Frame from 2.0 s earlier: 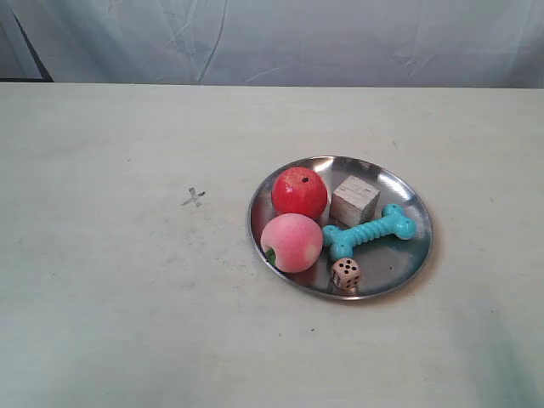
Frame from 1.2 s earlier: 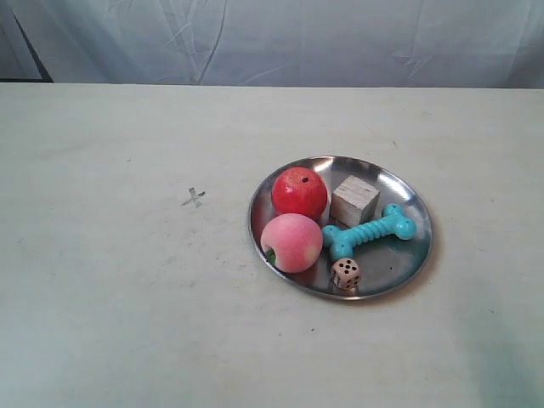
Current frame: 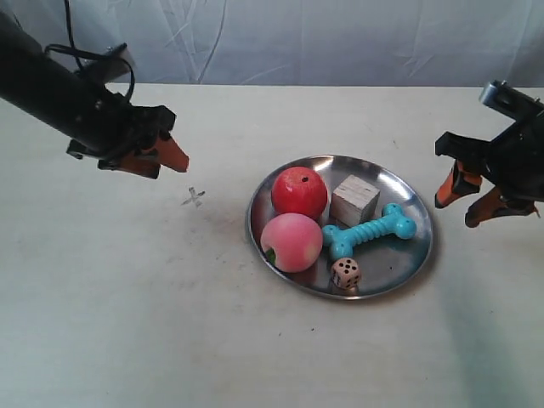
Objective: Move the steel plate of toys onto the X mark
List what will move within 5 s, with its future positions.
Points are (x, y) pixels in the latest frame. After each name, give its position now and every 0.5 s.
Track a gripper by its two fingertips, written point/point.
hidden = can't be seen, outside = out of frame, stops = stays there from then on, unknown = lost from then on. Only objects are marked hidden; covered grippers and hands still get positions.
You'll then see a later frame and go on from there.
round steel plate: (341, 227) (341, 227) (341, 227) (341, 227) (341, 227) (335, 224) (334, 221) (333, 221) (328, 221) stops
pink toy peach: (292, 243) (292, 243) (292, 243) (292, 243) (292, 243) (285, 238) (283, 234) (281, 233) (277, 237) (275, 241) (274, 244)
wooden cube: (354, 201) (354, 201) (354, 201) (359, 200) (360, 200) (356, 197) (355, 194) (354, 192) (351, 192) (349, 193) (346, 194)
turquoise toy bone: (369, 231) (369, 231) (369, 231) (369, 231) (369, 231) (363, 228) (360, 225) (359, 224) (356, 226) stops
small wooden die: (346, 274) (346, 274) (346, 274) (346, 274) (346, 274) (338, 269) (335, 265) (334, 263) (329, 270) stops
robot's left gripper: (160, 172)/(187, 165) (224, 186)/(252, 178) (243, 214)/(274, 208) (251, 216)/(282, 210) (251, 217)/(282, 211) (251, 217)/(283, 212) (255, 213)/(263, 212) (255, 211)/(262, 211) (249, 212)/(256, 212) (236, 230)/(245, 231) (240, 217)/(247, 218)
robot's right gripper: (438, 202)/(471, 216) (434, 215)/(471, 232) (434, 215)/(471, 232) (439, 248)/(475, 268) (418, 252)/(453, 271) (390, 247)/(419, 269) (406, 261)/(408, 263) (402, 259)/(405, 262) (398, 256)/(401, 258) (400, 254)/(403, 256) (401, 249)/(405, 251)

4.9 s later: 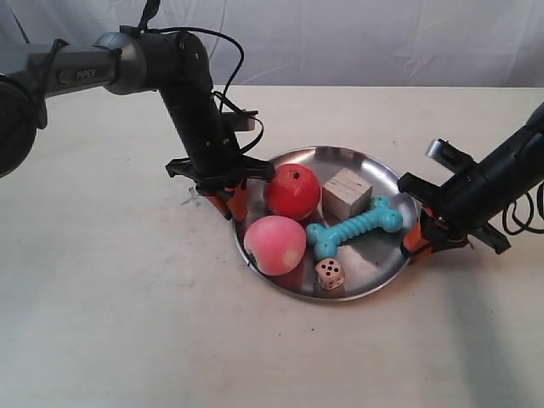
round steel plate: (326, 224) (321, 219) (320, 212) (291, 189) (214, 180) (201, 193) (195, 201) stops
red toy apple: (292, 192) (285, 189) (284, 183) (256, 164) (179, 162) (167, 173) (160, 178) stops
pink toy peach: (275, 245) (270, 240) (269, 233) (241, 216) (168, 216) (156, 221) (150, 224) stops
wooden cube: (347, 194) (342, 192) (342, 186) (315, 165) (237, 156) (221, 169) (212, 176) stops
turquoise toy bone: (354, 227) (349, 224) (347, 218) (320, 198) (246, 188) (231, 197) (224, 201) stops
small wooden die: (329, 274) (320, 270) (315, 264) (287, 246) (217, 238) (207, 241) (201, 243) stops
robot's left gripper: (239, 218)/(247, 219) (238, 203)/(244, 203) (238, 209)/(244, 209) (224, 175)/(228, 175) (109, 178)/(113, 177) (108, 207)/(116, 205) (81, 206)/(116, 202) (49, 126)/(50, 126) outside outside outside
robot's right gripper: (400, 253)/(404, 256) (396, 243)/(399, 245) (393, 258)/(397, 261) (379, 229)/(384, 232) (270, 209)/(275, 211) (267, 210)/(277, 215) (272, 200)/(295, 210) (363, 105)/(364, 105) (453, 124)/(454, 124) (498, 168)/(498, 168) outside

